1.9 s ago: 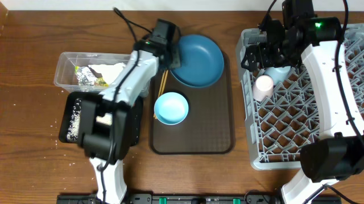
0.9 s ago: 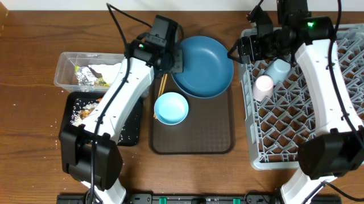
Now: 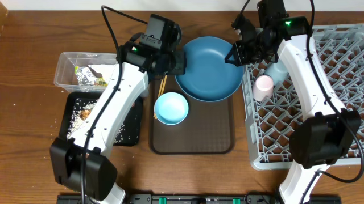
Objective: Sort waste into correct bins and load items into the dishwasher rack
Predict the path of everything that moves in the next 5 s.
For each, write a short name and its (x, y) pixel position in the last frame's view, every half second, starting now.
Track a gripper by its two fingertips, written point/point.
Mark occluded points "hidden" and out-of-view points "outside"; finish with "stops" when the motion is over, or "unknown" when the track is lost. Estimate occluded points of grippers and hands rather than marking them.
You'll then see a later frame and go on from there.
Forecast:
dark blue plate: (209, 69) (216, 66) (256, 58) (345, 66) hidden hidden hidden hidden hidden hidden (323, 80)
robot's left gripper: (179, 65)/(179, 64) (171, 65)/(192, 64) (162, 58)/(185, 56) (161, 58)/(184, 57) (158, 57)/(181, 56) (158, 55)/(180, 54) (155, 55)/(178, 54) (155, 56)/(178, 54) (155, 56)/(178, 55) (155, 57)/(178, 56) (154, 59)/(177, 58)
robot's right gripper: (228, 59)/(228, 59) (230, 58)/(230, 58) (289, 46)/(289, 46) outside outside outside outside outside (361, 47)/outside (305, 63)/(332, 57) (298, 43)/(330, 39)

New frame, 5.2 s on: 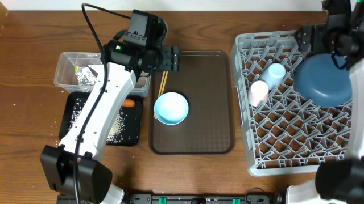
light blue bowl: (171, 108) (171, 108) (171, 108) (171, 108) (172, 108) (172, 108) (176, 106) (181, 98) (185, 91) (188, 92) (188, 93)
robot's left gripper: (154, 61)/(177, 59) (133, 65)/(158, 61) (134, 91)/(158, 87) (139, 110)/(165, 106) (151, 111)/(168, 108) (155, 111)/(165, 109) (160, 108)/(160, 108) (158, 98)/(159, 98) (168, 91)/(169, 91) (170, 91)/(171, 91) (169, 94)/(170, 94)
robot's right gripper: (295, 33)/(327, 30) (245, 54)/(266, 46) (221, 73)/(243, 61) (223, 75)/(245, 64) (223, 76)/(245, 65) (223, 76)/(245, 66) (224, 79)/(246, 69) (216, 80)/(236, 70) (192, 90)/(210, 78) (191, 94)/(202, 86) (197, 87)/(203, 84)

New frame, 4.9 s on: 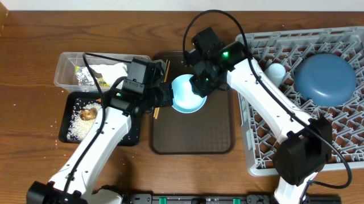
light blue bowl: (188, 93) (189, 93) (204, 87) (283, 92) (319, 100) (311, 89) (312, 89) (312, 88) (312, 87) (323, 108) (338, 135)
robot's left gripper: (169, 94)/(170, 94) (169, 94)/(171, 94) (158, 94)/(180, 92) (150, 91)/(176, 89) stops
robot's right gripper: (196, 90)/(204, 84) (200, 84)/(200, 84) (213, 79)/(213, 79) (309, 84)/(309, 84) (362, 122)/(362, 122) (325, 103)/(335, 109) (339, 89)/(351, 98) (326, 89)/(335, 95) (324, 98)/(324, 98) (362, 115)/(362, 115) outside

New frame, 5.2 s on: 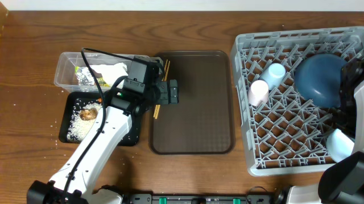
light blue bowl: (344, 146) hidden (321, 177) (321, 181) (321, 181) (321, 182) (321, 182) (320, 182) (320, 182) (318, 182) (311, 178)
robot's right gripper: (363, 144)/(363, 144) (335, 124)/(335, 124) (344, 128)/(346, 131) (317, 144)/(321, 148) (312, 145)/(322, 157) (331, 147)/(341, 164) (320, 153)/(328, 169) (312, 157)/(319, 172) (312, 163)/(314, 169) (312, 166)/(312, 166) (319, 154)/(319, 154)

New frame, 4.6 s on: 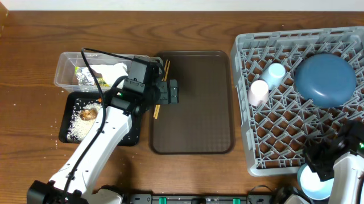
light blue bowl: (317, 181) (310, 177) (305, 175) (306, 179) (306, 180) (306, 180) (306, 180) (307, 181) (307, 180) (303, 174) (301, 161)
robot's right gripper: (310, 164)/(310, 164) (316, 147)/(316, 147) (309, 131)/(309, 131) (299, 143)/(308, 157) (308, 153)/(314, 167) (304, 156)/(309, 168) (298, 161)/(302, 172) (300, 164)/(300, 164) (298, 163)/(298, 163) (291, 155)/(291, 155) (291, 149)/(291, 149)

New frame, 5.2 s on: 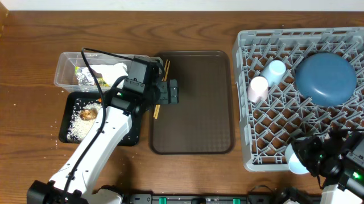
light blue bowl: (301, 155) (303, 144) (304, 130) (310, 129) (316, 131) stops
robot's right gripper: (293, 142)/(293, 142) (295, 129)/(295, 129) (298, 120)/(298, 120) (298, 120)/(298, 120) (298, 117)/(304, 126) (310, 104)/(321, 118) (335, 120)/(347, 133) (330, 128)/(342, 141) (331, 132)/(340, 141) (327, 136)/(334, 144) (325, 139)/(330, 145)

